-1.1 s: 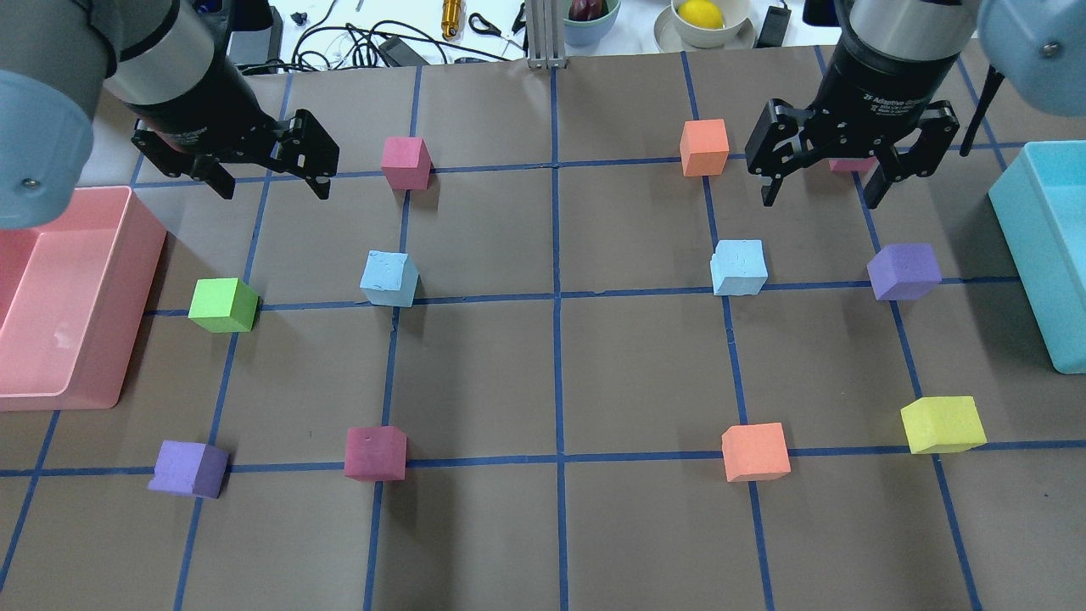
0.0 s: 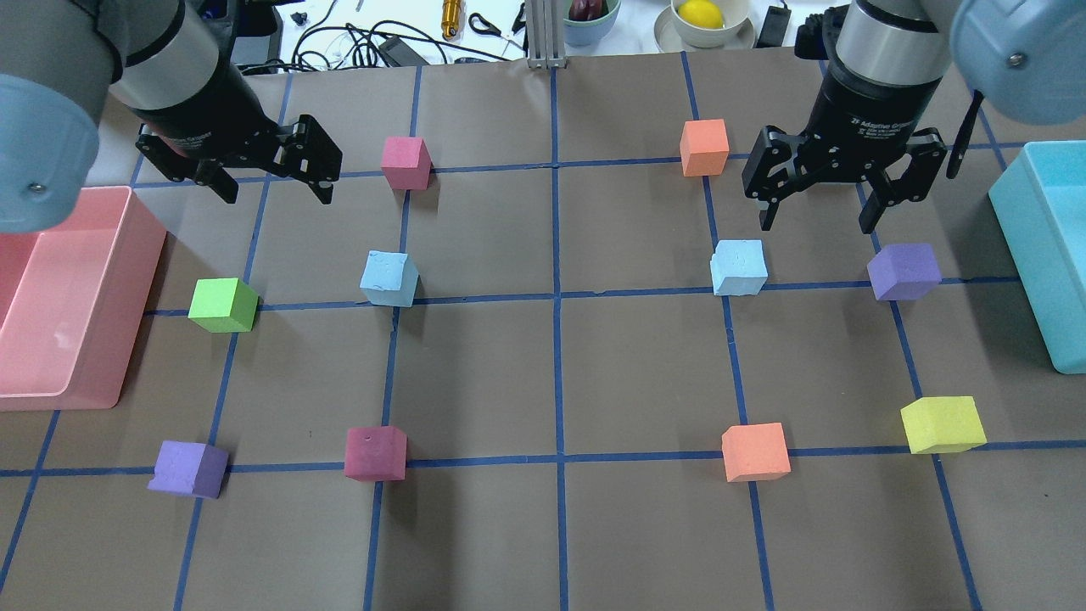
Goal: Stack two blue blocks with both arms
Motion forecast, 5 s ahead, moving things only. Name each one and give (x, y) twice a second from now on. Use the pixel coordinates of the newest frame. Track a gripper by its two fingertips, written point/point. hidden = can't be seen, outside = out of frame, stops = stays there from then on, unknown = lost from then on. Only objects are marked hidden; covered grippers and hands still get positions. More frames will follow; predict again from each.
light blue block: (389, 278) (389, 278) (389, 278) (389, 278) (389, 278) (389, 278) (389, 278) (389, 278) (388, 273) (387, 267) (390, 237)
light blue block: (738, 266) (738, 266) (738, 266) (736, 268) (734, 270) (724, 232) (677, 175) (597, 160) (574, 168) (554, 176) (555, 171)
robot's left gripper: (241, 197)/(328, 197) (257, 199)/(341, 198) (293, 209)/(367, 208) (341, 230)/(406, 232) (367, 257)/(427, 260) (368, 263)/(426, 266) (354, 268)/(413, 275) (356, 276)/(414, 282) (364, 277)/(408, 282) (369, 264)/(403, 268) (373, 235)/(404, 238)
robot's right gripper: (768, 223)/(860, 226) (770, 210)/(855, 212) (744, 207)/(816, 208) (725, 247)/(788, 244) (714, 273)/(769, 272) (710, 238)/(744, 240) (661, 177)/(696, 180) (575, 161)/(605, 165) (545, 175)/(574, 179) (538, 178)/(576, 182) (532, 164)/(588, 168)

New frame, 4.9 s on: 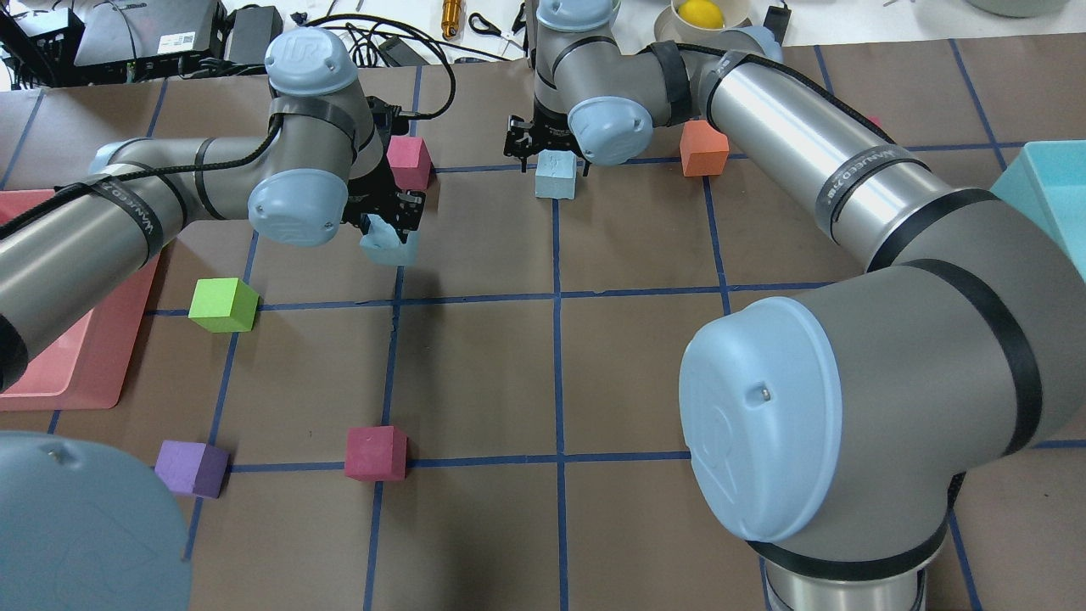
light blue block: (389, 239) (399, 221) (428, 202) (476, 169) (527, 134) (545, 139) (552, 145) stops
robot's left gripper: (373, 239)/(403, 241) (381, 217)/(412, 219) (403, 203)/(434, 204) (459, 162)/(490, 162) (510, 133)/(541, 132) (535, 136)/(565, 136) (535, 145)/(565, 146) (536, 150)/(570, 150) (511, 123)/(573, 123) (416, 84)/(488, 84) (303, 104)/(394, 104)
robot's right gripper: (531, 166)/(586, 170) (572, 138)/(636, 143) (662, 150)/(736, 155) (726, 177)/(810, 181) (742, 188)/(831, 192) (744, 188)/(835, 192) (736, 187)/(825, 192) (734, 188)/(823, 192) (735, 192)/(824, 197) stops

